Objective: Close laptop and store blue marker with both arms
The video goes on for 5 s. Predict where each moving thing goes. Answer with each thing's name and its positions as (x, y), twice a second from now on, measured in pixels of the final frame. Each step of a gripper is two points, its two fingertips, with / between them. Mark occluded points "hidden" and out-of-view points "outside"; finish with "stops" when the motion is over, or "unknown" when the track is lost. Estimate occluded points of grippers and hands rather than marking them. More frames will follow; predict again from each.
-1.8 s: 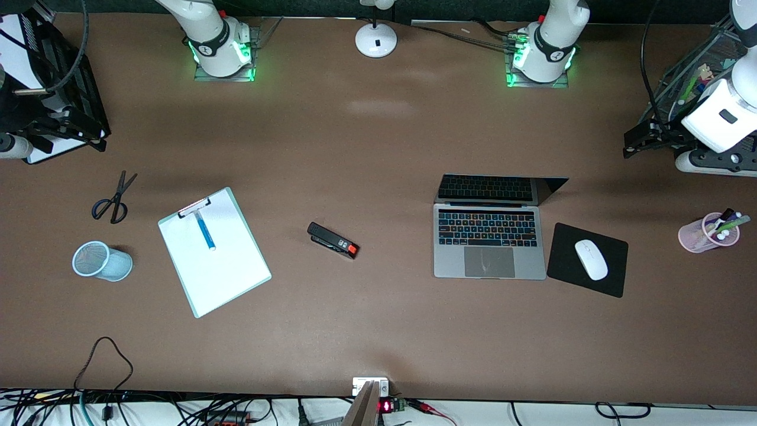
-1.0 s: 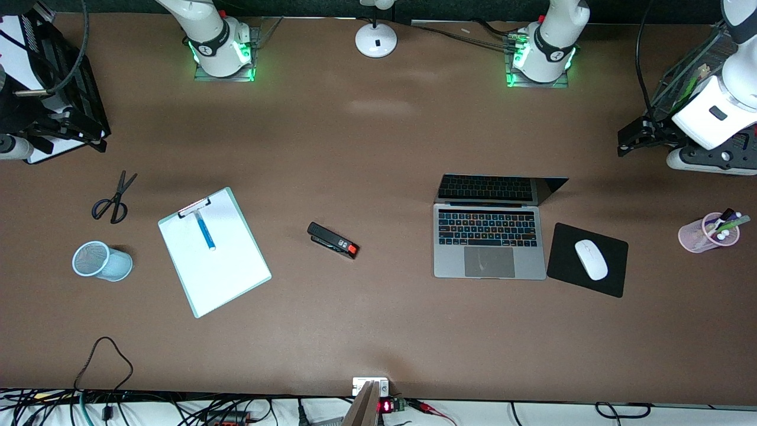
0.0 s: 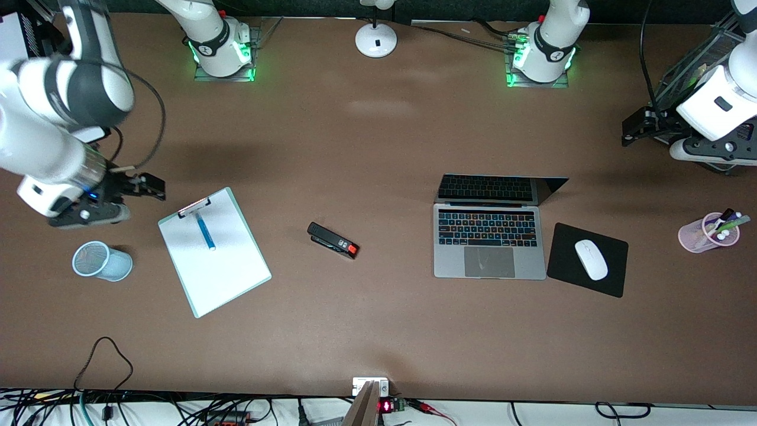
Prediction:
blue marker: (205, 231) (205, 231) (205, 231) (205, 231) (205, 231) (205, 231) (204, 232) (198, 237) (181, 242) (152, 244) (112, 244)
robot's left gripper: (623, 141)/(667, 145) (626, 140)/(635, 141) (603, 135)/(604, 135) (531, 126)/(531, 126) (510, 139)/(510, 139) (504, 157)/(505, 157) (505, 170)/(506, 170) (503, 179)/(504, 179) (505, 194)/(505, 194) (504, 215)/(504, 215) (498, 232)/(498, 232)
robot's right gripper: (122, 203)/(161, 198) (152, 222)/(187, 214) (160, 233)/(193, 224) (179, 237)/(207, 228) (189, 242)/(210, 232) (196, 241)/(209, 234) (201, 239)/(206, 236) (197, 246)/(203, 243) (181, 250)/(187, 246) (155, 250)/(160, 245) (116, 251)/(121, 244)

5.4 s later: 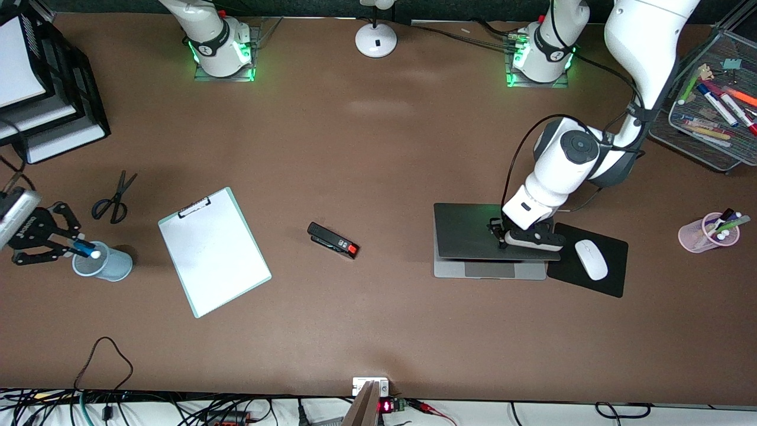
blue marker: (78, 246) (60, 251) (57, 246) (68, 253) (80, 256) (91, 258) (103, 263) stops
robot's left gripper: (500, 244)/(501, 244) (501, 257)/(501, 257) (497, 266)/(497, 266) (494, 270)/(494, 270) (502, 272)/(502, 272) (528, 248)/(529, 248) (529, 216)/(549, 220) (530, 188)/(569, 195) (547, 168)/(590, 177) (580, 164)/(624, 174) (601, 155)/(647, 158)
robot's right gripper: (87, 254)/(92, 247) (75, 260)/(80, 253) (76, 254)/(80, 248) (84, 263)/(89, 257) (91, 263)/(96, 257) (93, 261)/(99, 252) (72, 270)/(92, 238) (68, 259)/(84, 224) (74, 248)/(92, 216) (78, 227)/(105, 201) (89, 195)/(126, 179)

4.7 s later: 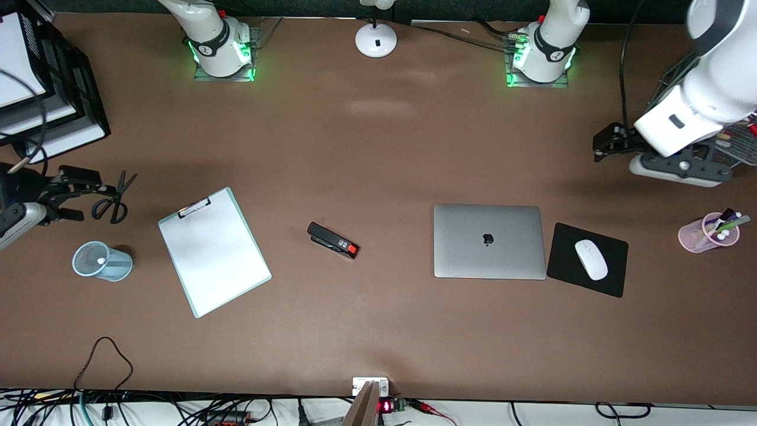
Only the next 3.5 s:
robot's right gripper: (83, 216)/(114, 194) (88, 183)/(129, 171) (72, 152)/(119, 147) (56, 146)/(104, 143) (50, 147)/(98, 145) (47, 148)/(95, 147) stops

